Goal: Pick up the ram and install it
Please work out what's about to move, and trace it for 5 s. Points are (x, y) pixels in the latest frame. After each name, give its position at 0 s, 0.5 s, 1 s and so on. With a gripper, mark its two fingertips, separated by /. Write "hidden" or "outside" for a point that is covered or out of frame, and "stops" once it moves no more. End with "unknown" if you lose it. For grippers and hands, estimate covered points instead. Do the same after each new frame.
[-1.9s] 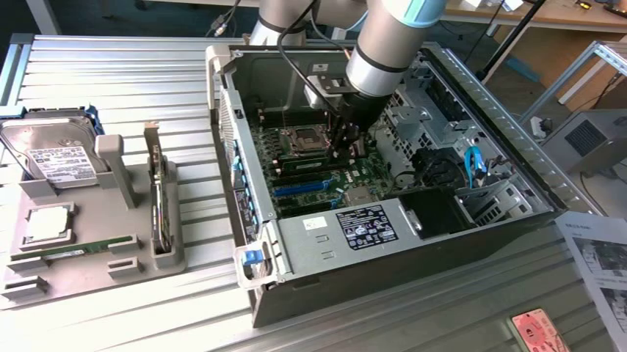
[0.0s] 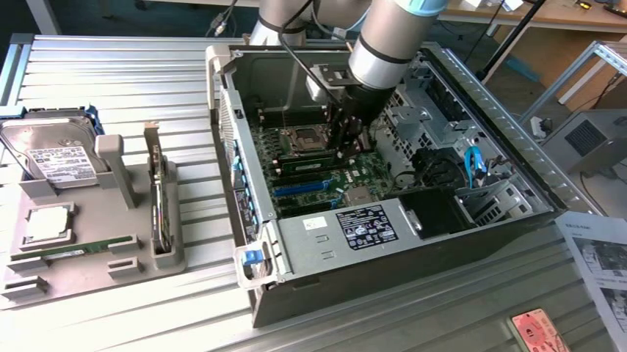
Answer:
gripper: (332, 149)/(337, 161) (333, 144)/(339, 156) (335, 138)/(341, 150) (337, 132)/(343, 144) (340, 126)/(346, 138) (342, 119)/(348, 131) (344, 112)/(351, 125) (347, 105)/(354, 117) stops

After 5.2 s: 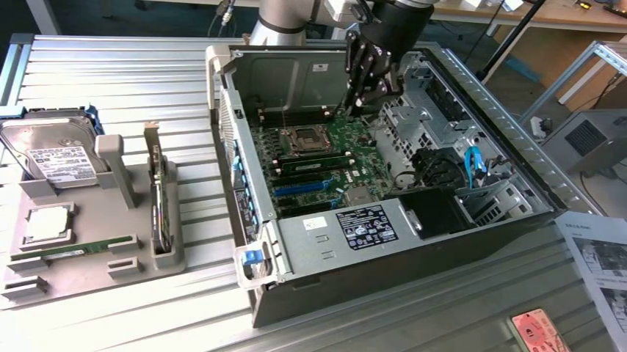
gripper: (348, 103)/(354, 114) (351, 109)/(351, 109) (351, 109)/(351, 109) (351, 109)/(351, 109) (352, 108)/(352, 109) (358, 108)/(358, 108) (360, 107)/(361, 108) (360, 107)/(361, 108) (360, 110)/(360, 110) (358, 114)/(358, 114) (356, 118)/(356, 118)

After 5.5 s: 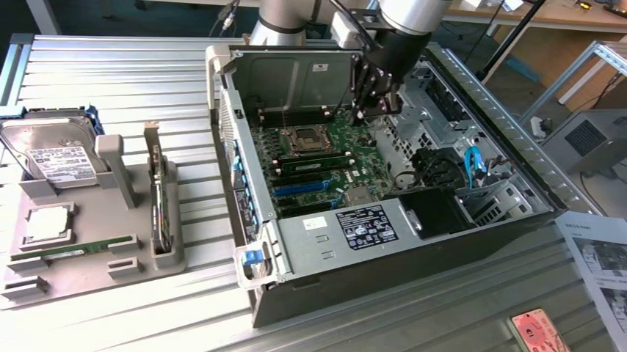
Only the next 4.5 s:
gripper: (355, 122)/(355, 123) (353, 126)/(353, 127) (351, 131)/(351, 132) (349, 135)/(349, 135) (348, 139)/(348, 139) (346, 143)/(346, 144) (344, 148)/(344, 148) stops

